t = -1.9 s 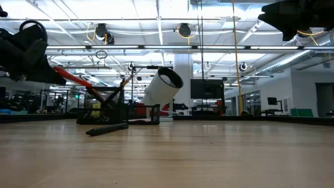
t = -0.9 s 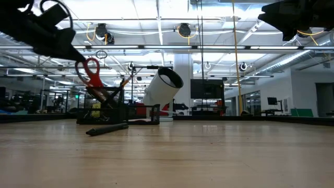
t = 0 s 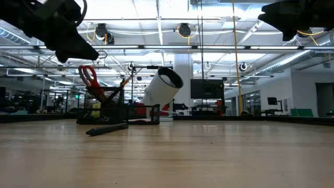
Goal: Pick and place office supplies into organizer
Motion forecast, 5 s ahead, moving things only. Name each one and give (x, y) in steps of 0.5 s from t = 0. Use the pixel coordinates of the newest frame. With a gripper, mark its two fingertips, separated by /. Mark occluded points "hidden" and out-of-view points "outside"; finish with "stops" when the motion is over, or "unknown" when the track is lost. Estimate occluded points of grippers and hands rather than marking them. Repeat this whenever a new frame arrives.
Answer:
black pen: (107, 130) (107, 130) (107, 130) (107, 130) (107, 130) (107, 130) (104, 129) (95, 129) (86, 109) (86, 76) (88, 49)
robot's left gripper: (99, 58)/(99, 55) (97, 79)/(100, 74) (108, 80)/(110, 78) (117, 96)/(126, 90) (118, 114)/(135, 109) (118, 127)/(135, 124) (116, 129)/(126, 127) (118, 131)/(121, 130) (118, 103)/(120, 102) (121, 73)/(122, 73) (109, 30)/(110, 29)

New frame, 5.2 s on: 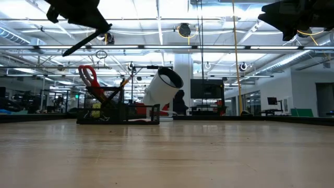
black pen: (87, 40) (96, 52) (106, 48) (116, 56) (117, 74) (114, 89) stops
robot's left gripper: (107, 28)/(108, 28) (113, 37)/(114, 36) (119, 32)/(119, 31) (123, 39)/(123, 38) (128, 55)/(128, 55) (130, 61)/(131, 59) (131, 54)/(133, 48) (130, 24)/(126, 15) outside outside outside
robot's right gripper: (262, 9)/(259, 16) (262, 9)/(259, 16) (262, 9)/(259, 16) (262, 9)/(259, 16) (262, 9)/(259, 16) (262, 9)/(259, 16) (262, 9)/(259, 16) (262, 9)/(259, 16) (262, 9)/(259, 16) outside/(260, 7) (211, 35)/(211, 42)

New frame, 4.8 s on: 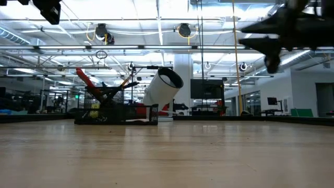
robot's right gripper: (243, 31)/(241, 41) (177, 44)/(179, 59) (139, 54)/(143, 71) (141, 67)/(147, 81) (138, 74)/(146, 87) (130, 74)/(136, 87) (131, 76)/(135, 85) (133, 79)/(134, 80) (130, 74)/(130, 74) (125, 72)/(128, 78) (131, 72)/(138, 85)

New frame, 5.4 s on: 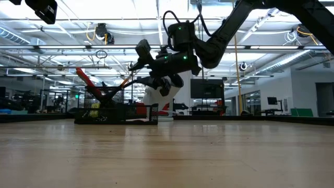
black pen: (121, 89) (119, 88) (118, 88) (114, 87) (111, 85) (111, 86) (111, 92) (111, 95) stops
robot's left gripper: outside outside outside outside outside outside outside outside (74, 8)/outside (81, 37)/(74, 30) (84, 52)/(80, 47)
robot's right gripper: (129, 70)/(136, 80) (128, 80)/(133, 89) (128, 80)/(129, 81) (121, 75)/(121, 75) (111, 68)/(112, 68) (110, 69)/(110, 69) (100, 67)/(103, 69) (98, 46)/(104, 49) (113, 34)/(118, 41) (196, 25)/(193, 34) (241, 32)/(235, 41)

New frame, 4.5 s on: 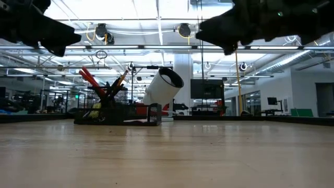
robot's left gripper: (81, 37)/(74, 30) (84, 52)/(80, 47) (81, 51)/(76, 46) (77, 43)/(73, 38) (76, 52)/(70, 47) (84, 50)/(79, 46) (84, 53)/(80, 49) stops
robot's right gripper: (196, 25)/(193, 34) (241, 32)/(235, 41) (254, 32)/(247, 40) (264, 29)/(257, 37) (268, 33)/(261, 40) (271, 26)/(263, 34) (265, 45)/(260, 51) stops

